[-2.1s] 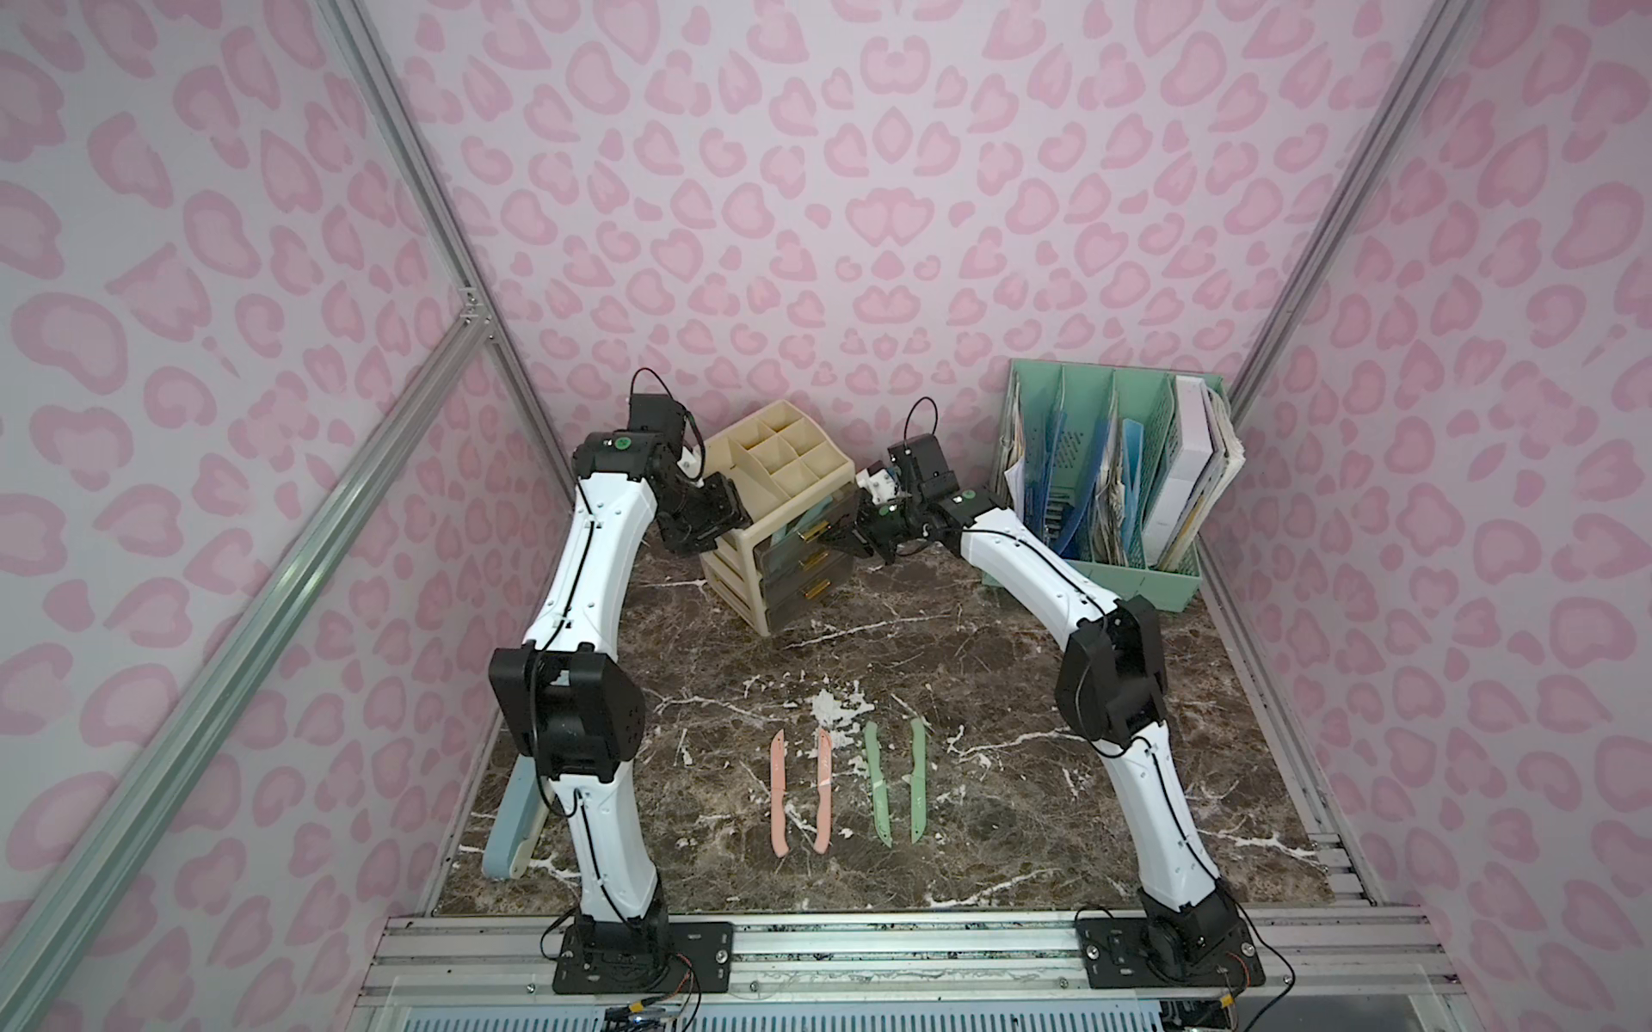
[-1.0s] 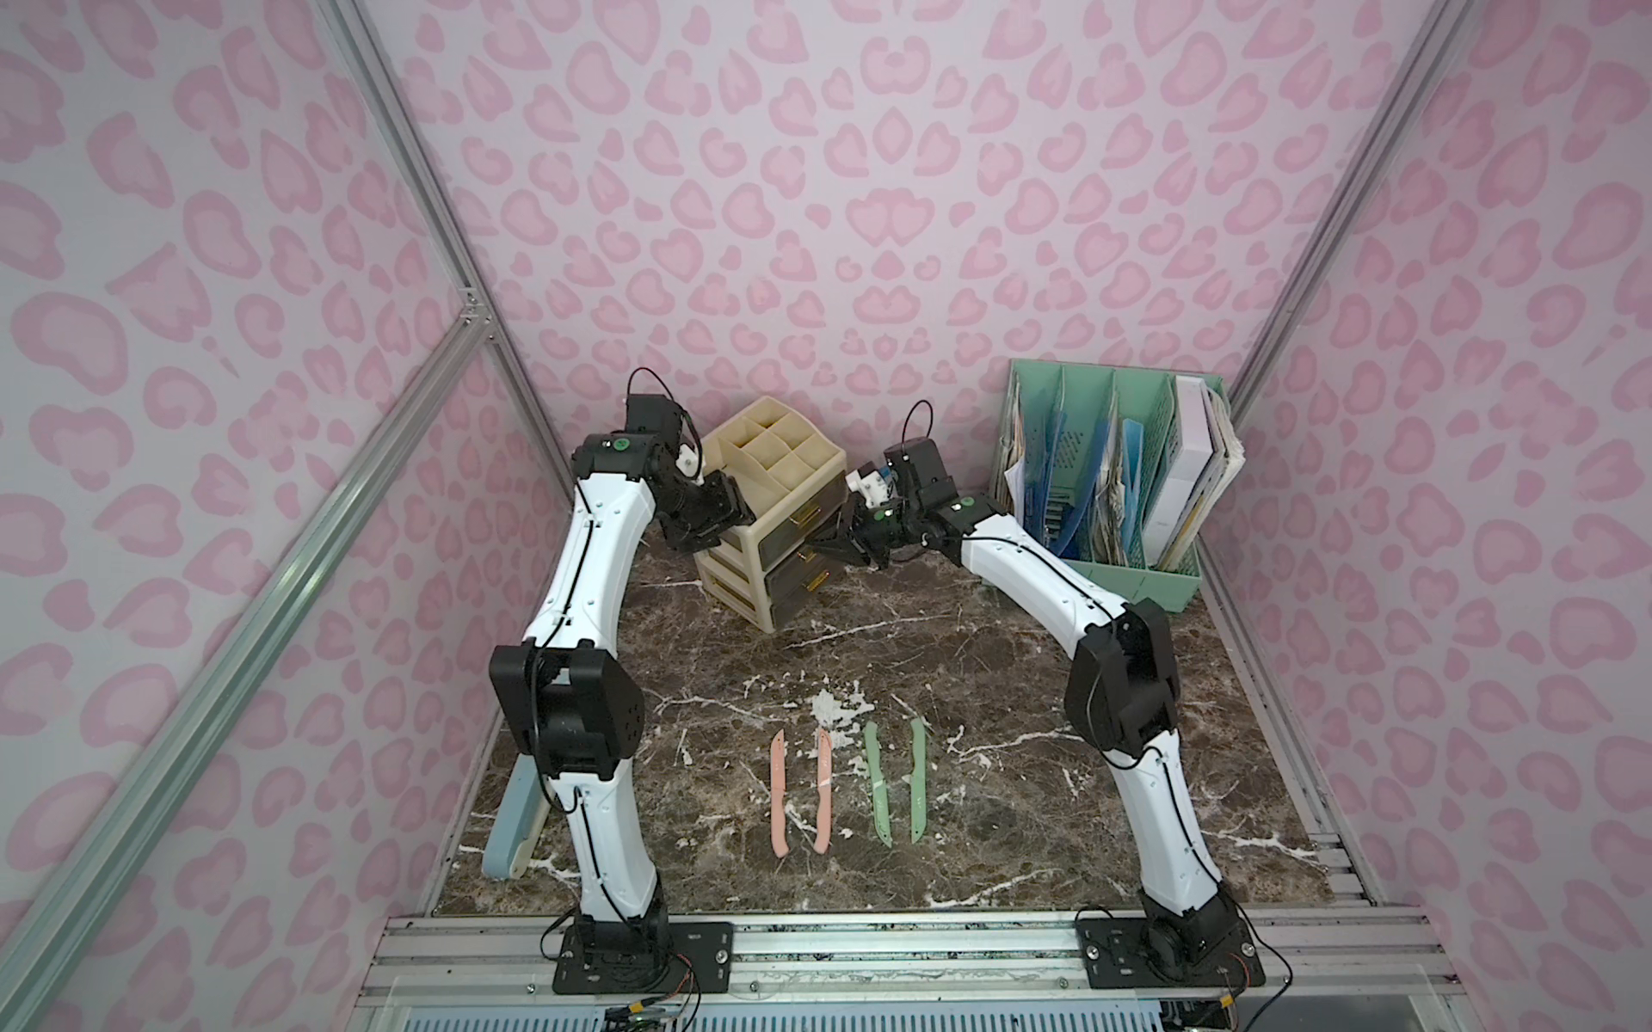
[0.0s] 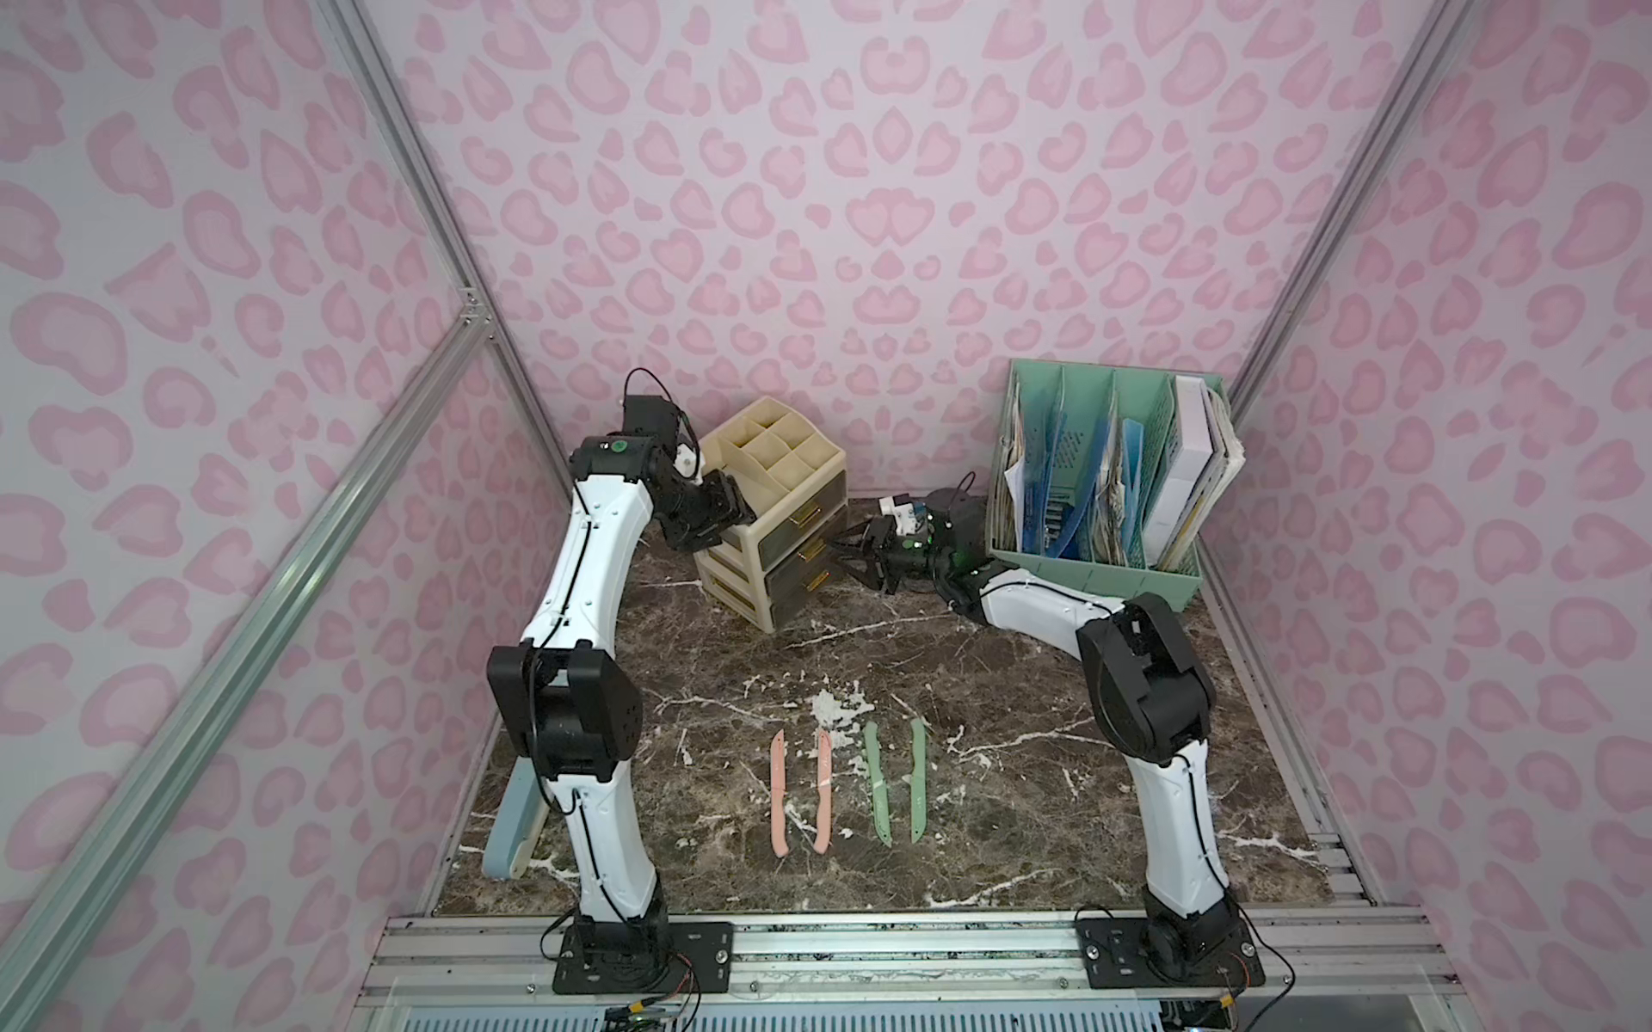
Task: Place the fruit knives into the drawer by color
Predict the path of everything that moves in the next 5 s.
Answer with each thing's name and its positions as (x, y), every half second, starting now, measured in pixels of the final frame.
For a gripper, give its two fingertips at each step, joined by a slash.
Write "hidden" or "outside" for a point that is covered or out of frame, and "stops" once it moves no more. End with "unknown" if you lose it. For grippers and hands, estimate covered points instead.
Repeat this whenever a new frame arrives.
translucent drawer with yellow handle: (774, 537) (774, 537) (774, 537) (774, 537) (772, 537) (775, 538) (787, 545) (801, 554) (814, 562) stops
robot's right gripper: (826, 539)/(832, 557) (823, 540)/(827, 557) (816, 539)/(820, 554) (814, 547)/(818, 563) (808, 545)/(811, 559) (805, 550)/(807, 556) (823, 557)/(825, 562) (839, 565)/(841, 571) (854, 576)/(855, 582) (855, 568)/(860, 585) (856, 559)/(865, 589)

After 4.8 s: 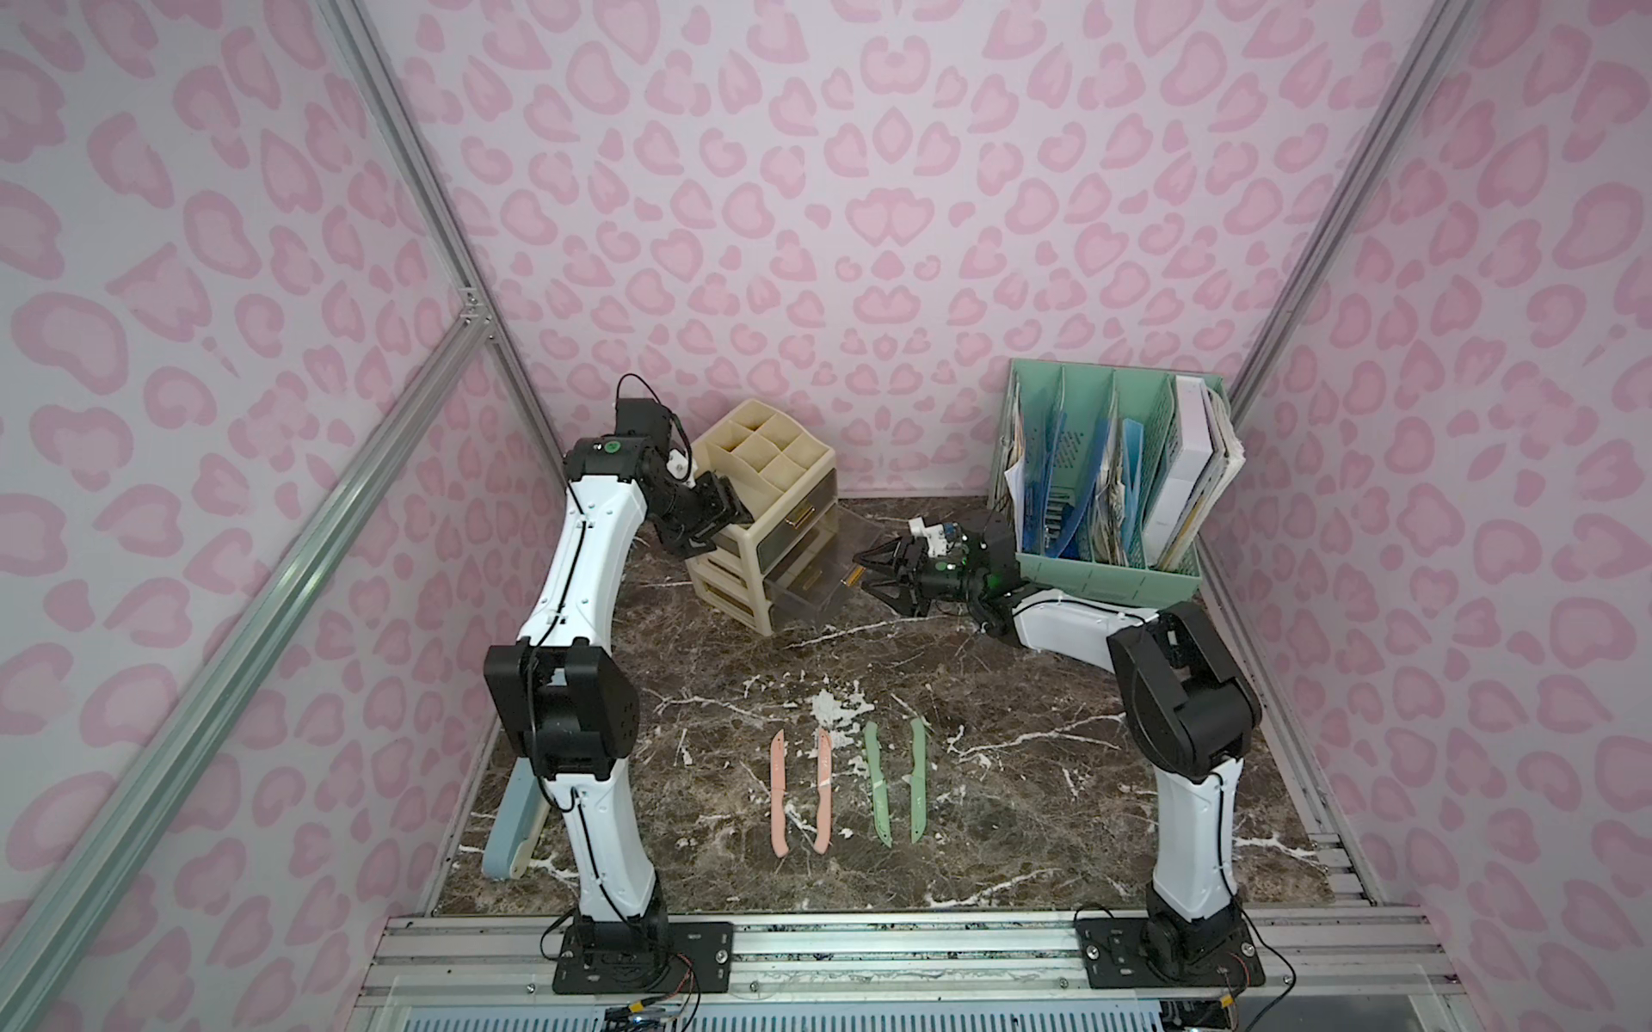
green fruit knife: (916, 779) (916, 779) (916, 779) (916, 779) (916, 779) (916, 779) (916, 779) (920, 779) (927, 779) (923, 742) (911, 673)
robot's left gripper: (716, 544)/(751, 518) (712, 544)/(754, 512) (708, 560)/(752, 525) (725, 624)/(776, 589) (746, 686)/(800, 652) (772, 707)/(815, 674) (776, 714)/(816, 683) (775, 718)/(815, 687) (776, 714)/(816, 682) (779, 685)/(820, 653) (785, 636)/(828, 604)
robot's right gripper: (854, 558)/(862, 585) (859, 559)/(870, 588) (869, 574)/(885, 600) (881, 637)/(910, 656) (883, 700)/(923, 705) (894, 748)/(932, 746) (903, 758)/(932, 754) (922, 757)/(930, 755) (919, 752)/(930, 750) (920, 728)/(930, 726) (908, 647)/(918, 647)

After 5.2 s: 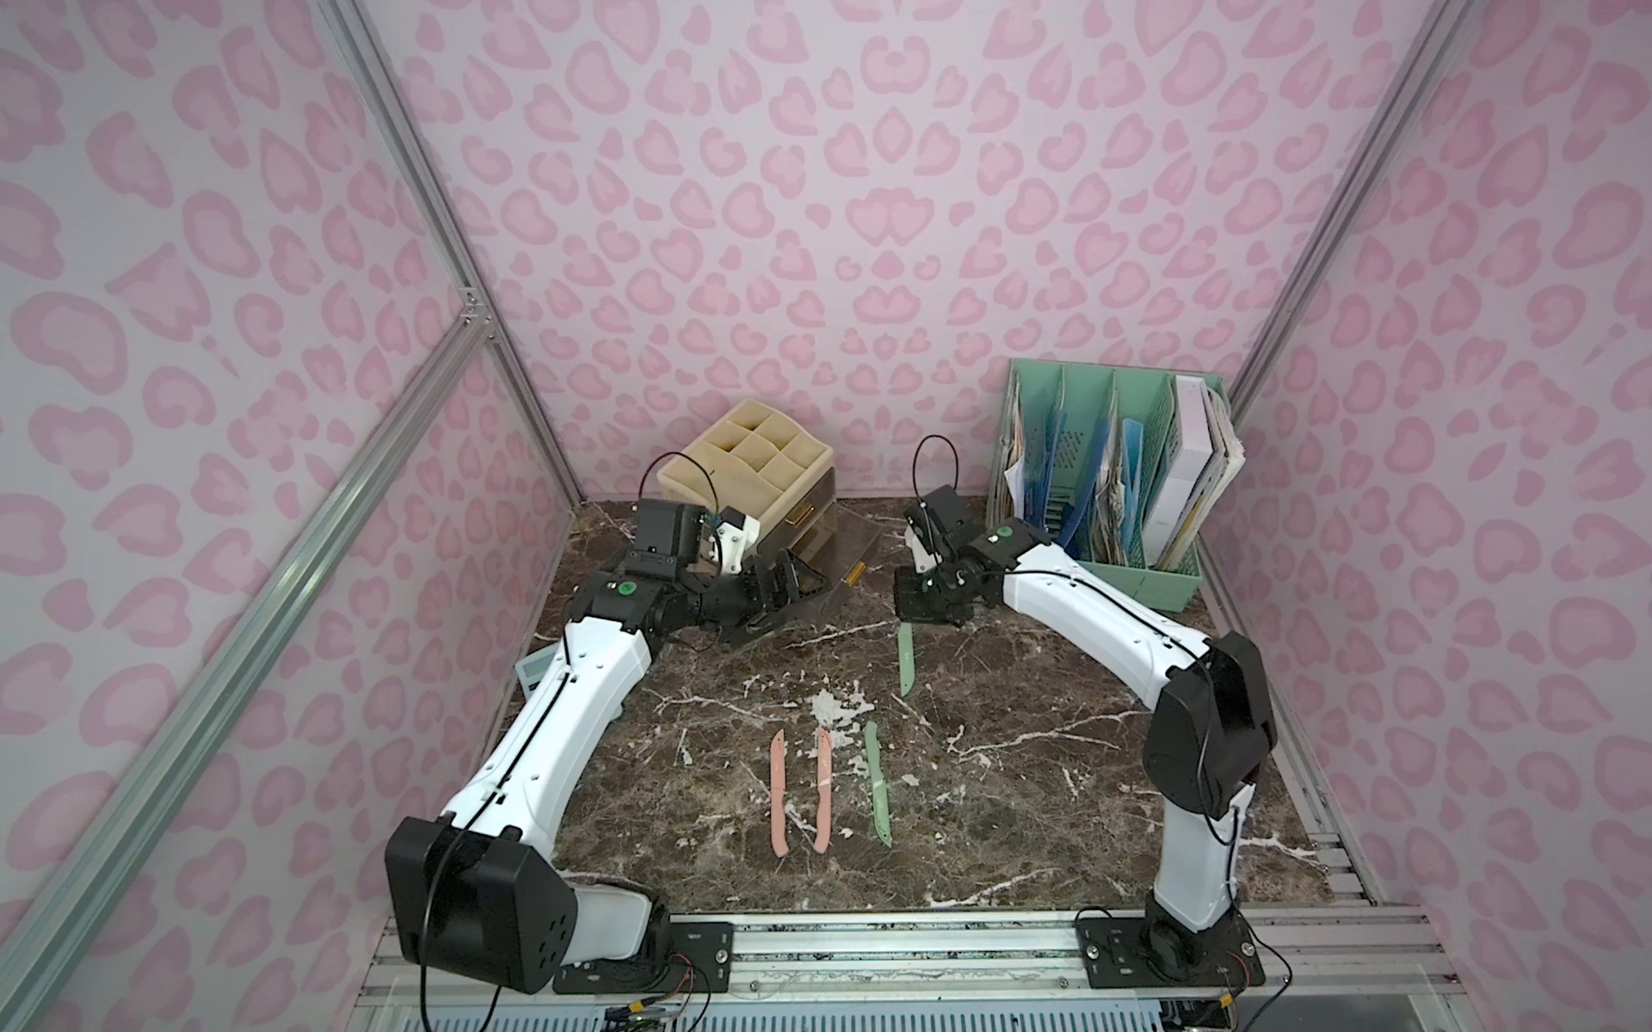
green fruit knife: (906, 645) (882, 611) (858, 577) (832, 553) (808, 563) stops
robot's left gripper: (786, 617)/(829, 585) (780, 572)/(821, 538) (785, 561)/(824, 526) (788, 560)/(825, 525) (788, 560)/(826, 525) (783, 579)/(822, 544) (779, 628)/(819, 595) (773, 675)/(814, 644) (768, 718)/(809, 687) (768, 761)/(808, 728) (769, 758)/(809, 725)
robot's right gripper: (897, 612)/(908, 613) (870, 555)/(878, 557) (849, 529)/(855, 534) (839, 525)/(845, 533) (835, 521)/(846, 534) (845, 556)/(857, 566) (841, 615)/(867, 624) (834, 668)/(875, 671) (842, 737)/(883, 729) (862, 759)/(894, 750) (879, 758)/(889, 755)

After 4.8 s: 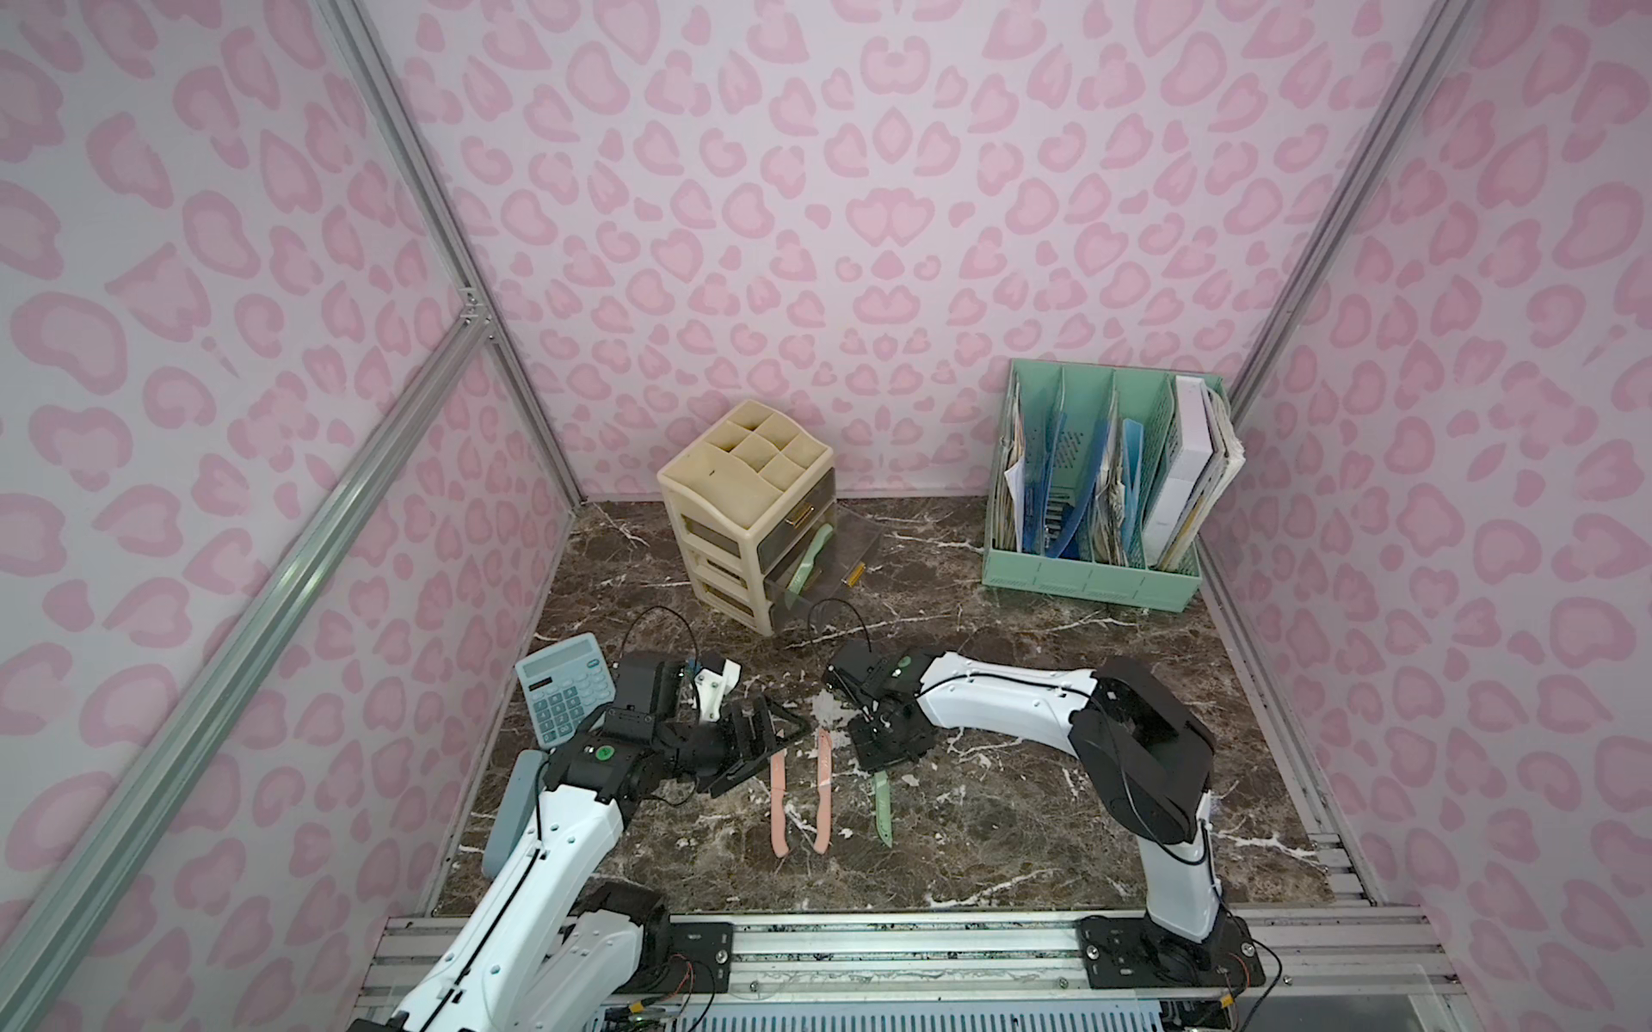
green fruit knife: (880, 784) (896, 777) (893, 733) (872, 659) (862, 603) (842, 568) stops
robot's left gripper: (769, 761)/(809, 728) (769, 743)/(810, 711) (775, 704)/(816, 673) (782, 662)/(825, 633) (790, 629)/(832, 600) (790, 602)/(831, 571) (790, 602)/(830, 571) (785, 591)/(825, 560) (757, 564)/(801, 533) (714, 551)/(764, 517) (699, 549)/(753, 518)
robot's right gripper: (870, 761)/(893, 754) (879, 750)/(889, 747) (877, 702)/(887, 699) (853, 619)/(863, 618) (859, 563)/(867, 566) (842, 530)/(849, 536) (832, 521)/(837, 528) (828, 518)/(840, 534) (843, 520)/(851, 530) (877, 553)/(883, 560) (890, 568)/(892, 570)

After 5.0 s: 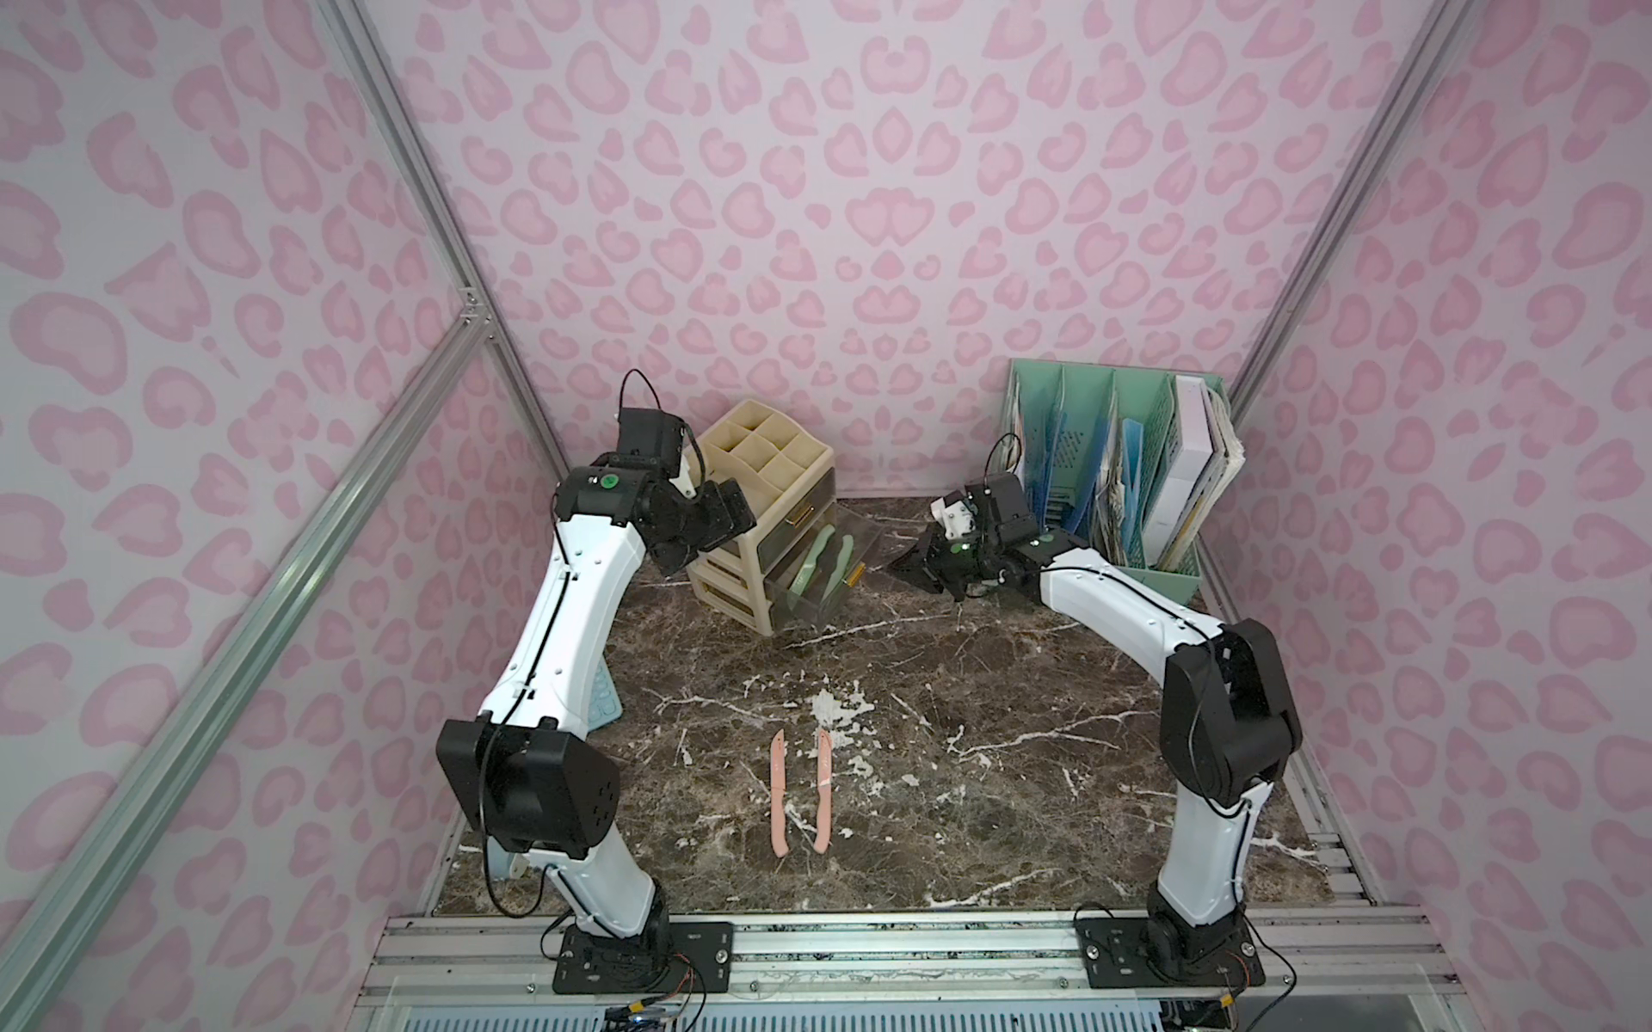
translucent drawer with yellow handle: (823, 568) (823, 568) (823, 568) (823, 568) (809, 563) (795, 554) (790, 552) (784, 548) (775, 544) (765, 542) (759, 542)
green fruit knife: (808, 562) (808, 562) (808, 562) (808, 562) (801, 558) (787, 551) (783, 550) (776, 545) (769, 542) hidden hidden
green fruit knife: (836, 568) (836, 568) (836, 568) (836, 568) (827, 568) (813, 559) (808, 557) (802, 553) (795, 550) hidden hidden
robot's right gripper: (888, 568)/(891, 570) (895, 564)/(896, 565) (883, 565)/(884, 566) (868, 564)/(869, 565) (850, 559)/(851, 560) (836, 545)/(837, 546) (836, 548)/(837, 549) (827, 542)/(828, 543) stops

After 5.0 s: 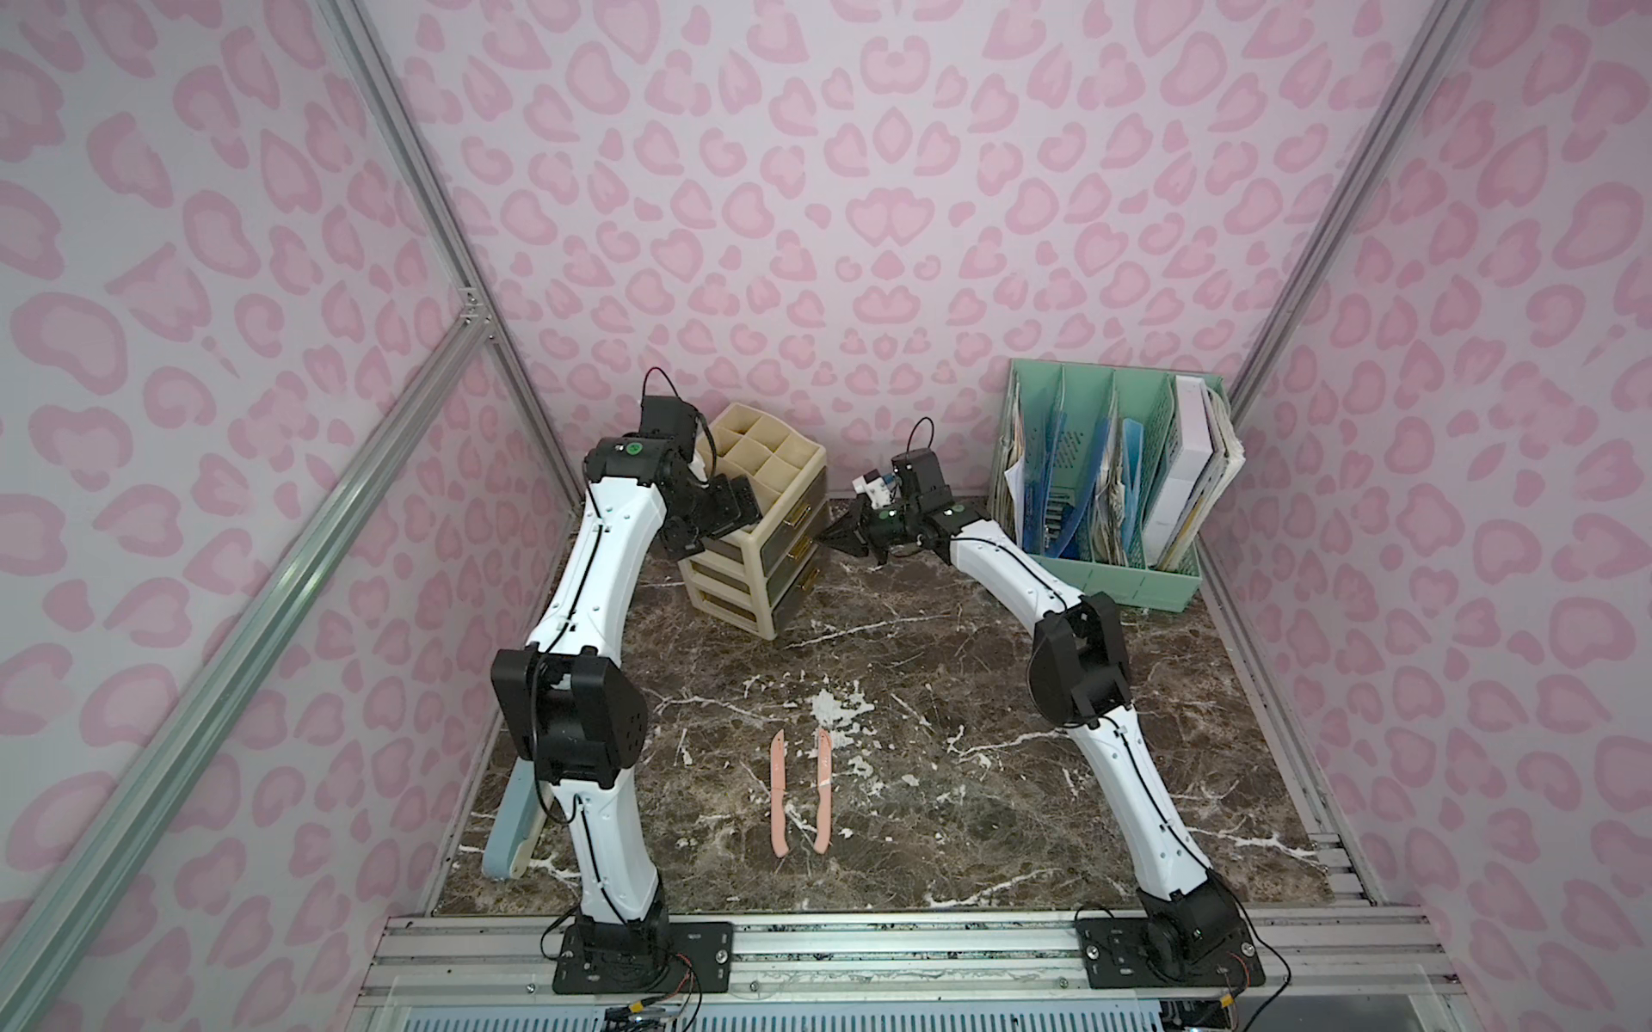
translucent drawer with yellow handle: (761, 568) (761, 568) (761, 568) (761, 568) (761, 568) (761, 568) (764, 569) (778, 574) (796, 582) (813, 590) (821, 593)
robot's right gripper: (816, 539)/(816, 540) (826, 561)/(837, 577) (817, 566)/(826, 582) (810, 572)/(817, 586) (805, 572)/(810, 583) (805, 577)/(808, 585) (803, 576)/(806, 581) (817, 581)/(819, 586) (836, 589)/(838, 594) (851, 595)/(853, 599) (860, 592)/(863, 600)

